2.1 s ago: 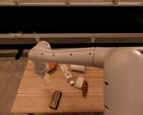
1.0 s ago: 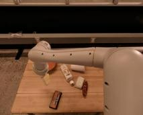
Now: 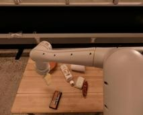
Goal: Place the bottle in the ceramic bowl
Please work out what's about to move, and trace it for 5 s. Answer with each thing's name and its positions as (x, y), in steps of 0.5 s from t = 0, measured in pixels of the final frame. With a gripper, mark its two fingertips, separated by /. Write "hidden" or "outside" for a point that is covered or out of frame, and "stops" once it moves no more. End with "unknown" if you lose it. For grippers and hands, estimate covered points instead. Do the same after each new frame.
white plastic bottle: (67, 74) (67, 74) (67, 74) (67, 74) (67, 74) (67, 74) (66, 74) (66, 75) (66, 75) (66, 70) (65, 63)
robot's right gripper: (48, 85)/(35, 75) (61, 83)/(52, 72) (68, 82)/(64, 70) (68, 80)/(67, 67) (69, 78)/(69, 66) (67, 77)/(68, 66) (64, 77)/(65, 66) (62, 78)/(63, 69) (61, 75)/(61, 73) (62, 71)/(62, 70) (61, 63)/(61, 63)

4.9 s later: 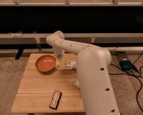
white plastic bottle: (66, 65) (62, 58) (57, 55) (51, 55) (46, 58) (44, 62) (43, 66) stops
robot's right gripper: (61, 65)/(61, 64) (58, 59)/(58, 58) (52, 56)/(52, 56) (48, 57)/(46, 54) (43, 62)/(38, 55) (44, 67)/(38, 58) (51, 70)/(46, 60) (57, 68)/(52, 58) stops

